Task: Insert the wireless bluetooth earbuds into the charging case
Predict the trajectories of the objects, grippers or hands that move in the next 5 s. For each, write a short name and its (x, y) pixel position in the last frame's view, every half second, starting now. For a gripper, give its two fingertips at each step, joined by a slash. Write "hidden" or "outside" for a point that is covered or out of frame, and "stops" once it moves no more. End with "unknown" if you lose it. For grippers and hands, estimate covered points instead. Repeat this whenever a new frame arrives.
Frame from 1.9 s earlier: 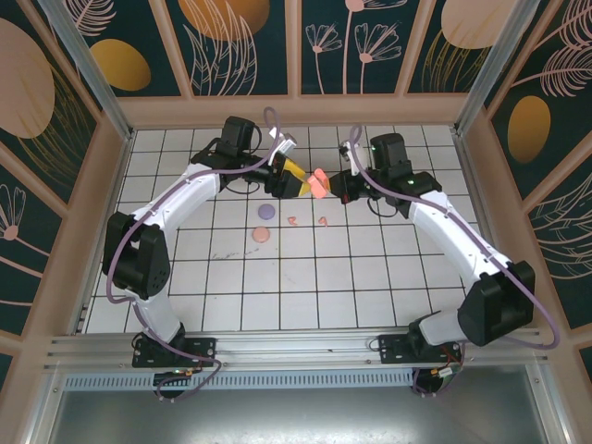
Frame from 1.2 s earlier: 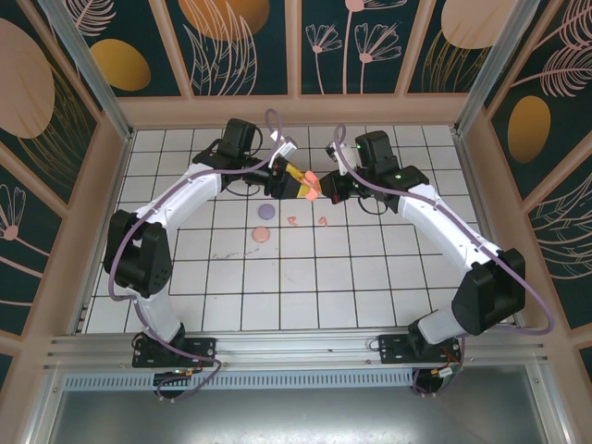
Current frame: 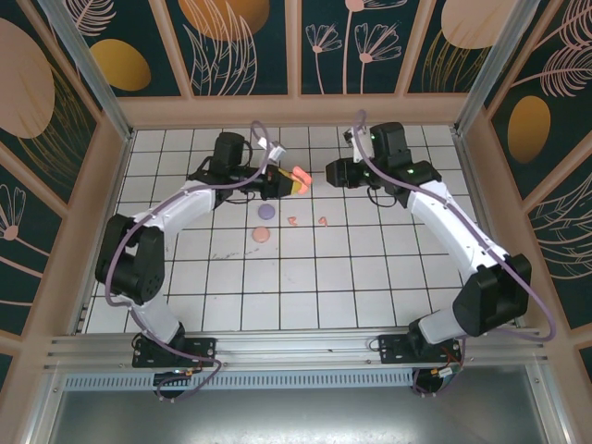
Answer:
pink charging case: (301, 180) (258, 149) (245, 142) (241, 141) (235, 139) stops
robot's left gripper: (297, 182)/(299, 184) (258, 151)/(262, 153) (246, 143)/(251, 145) (241, 145)/(246, 147) (235, 142)/(240, 145) stops
robot's right gripper: (327, 172)/(339, 170) (312, 197)/(327, 196) (293, 198)/(309, 196) (289, 202)/(304, 198) (285, 215)/(300, 211) (283, 217)/(297, 213) stops

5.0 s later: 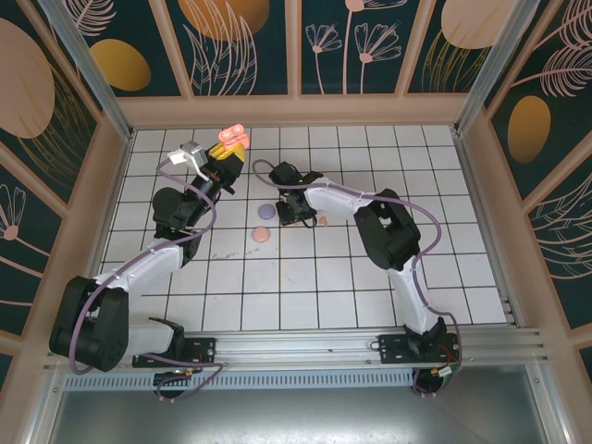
pink charging case: (233, 138) (233, 138) (233, 138) (233, 138) (235, 139) (253, 153) (266, 162) (273, 164) (279, 165) stops
pink earbud: (292, 221) (292, 221) (292, 221) hidden hidden hidden hidden hidden hidden (284, 157) (277, 160)
robot's left gripper: (234, 142)/(239, 144) (234, 142)/(239, 144) (234, 142)/(239, 144) (234, 142)/(239, 144) (235, 142)/(240, 145) (252, 153)/(257, 157) (264, 170)/(269, 174) (271, 173)/(276, 178) (279, 165)/(284, 170) (283, 164)/(288, 169) (284, 165)/(289, 170)
robot's right gripper: (287, 219)/(298, 216) (287, 220)/(297, 216) (288, 219)/(296, 217) (289, 219)/(296, 217) (297, 215)/(304, 214) (312, 186)/(319, 186) (318, 164)/(325, 164) (311, 139)/(318, 140) (300, 144)/(306, 143) (288, 151)/(293, 150) (281, 153)/(286, 152)

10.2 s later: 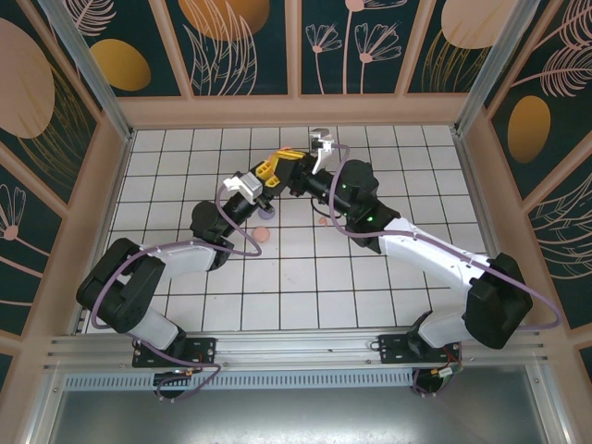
pink charging case: (279, 160) (279, 160) (279, 161) (278, 161) (279, 162) (277, 161) (270, 159) (266, 160) stops
robot's left gripper: (281, 163)/(287, 168) (281, 164)/(286, 170) (280, 164)/(285, 170) (280, 164)/(285, 170) (280, 165)/(286, 170) (279, 162)/(284, 168) (268, 163)/(274, 168) stops
robot's right gripper: (273, 157)/(278, 155) (273, 158)/(278, 156) (273, 158)/(278, 156) (273, 157)/(281, 155) (274, 156)/(285, 153) (286, 157)/(303, 152) (327, 153)/(346, 154) (318, 188)/(338, 186) (322, 208)/(339, 203) (317, 217)/(332, 211) (317, 222)/(330, 217)

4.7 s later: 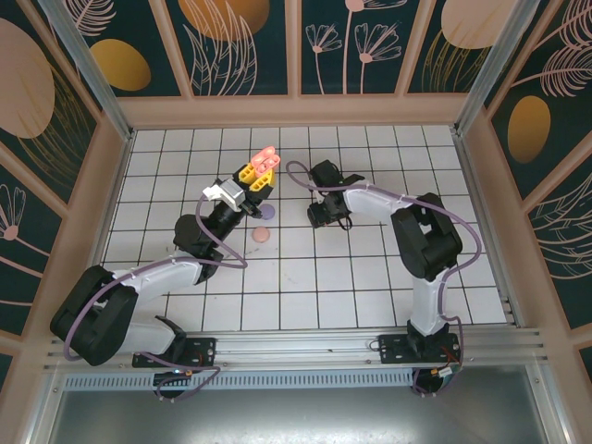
pink charging case: (265, 160) (265, 160) (265, 160) (265, 160) (265, 160) (265, 160) (266, 160) (268, 163) (275, 166) (278, 162) (279, 160)
pink earbud: (262, 166) (262, 166) (262, 166) (262, 166) (262, 166) (262, 166) (262, 167) (265, 170) (271, 171) (274, 167) (276, 165)
robot's left gripper: (265, 164)/(271, 169) (265, 164)/(271, 170) (265, 164)/(271, 170) (265, 165)/(271, 170) (265, 165)/(271, 170) (265, 165)/(271, 170) (265, 165)/(271, 170) (268, 167)/(273, 172) (275, 169)/(281, 175) (279, 164)/(284, 171) (279, 163)/(284, 169)
robot's right gripper: (317, 220)/(331, 213) (317, 222)/(329, 216) (316, 221)/(327, 216) (316, 221)/(326, 217) (317, 221)/(325, 218) (320, 221)/(327, 218) (324, 204)/(329, 202) (317, 169)/(324, 167) (311, 139)/(320, 135) (300, 135)/(309, 131) (298, 131)/(306, 128)

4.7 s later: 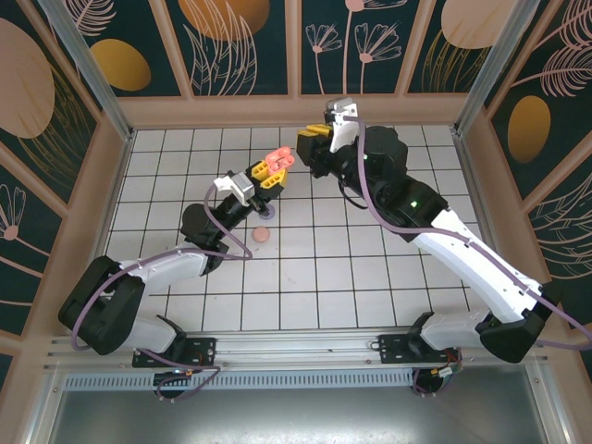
pink earbud: hidden hidden hidden hidden hidden hidden hidden (290, 154) (288, 162) (287, 165) (286, 166)
robot's right gripper: (299, 133)/(308, 129) (293, 138)/(301, 135) (289, 146)/(296, 142) (288, 144)/(295, 141) (287, 143)/(295, 140) (286, 143)/(293, 139) (286, 142)/(293, 139) (293, 138)/(300, 136) (295, 145)/(301, 142) (289, 156)/(295, 153) (291, 155)/(297, 151)

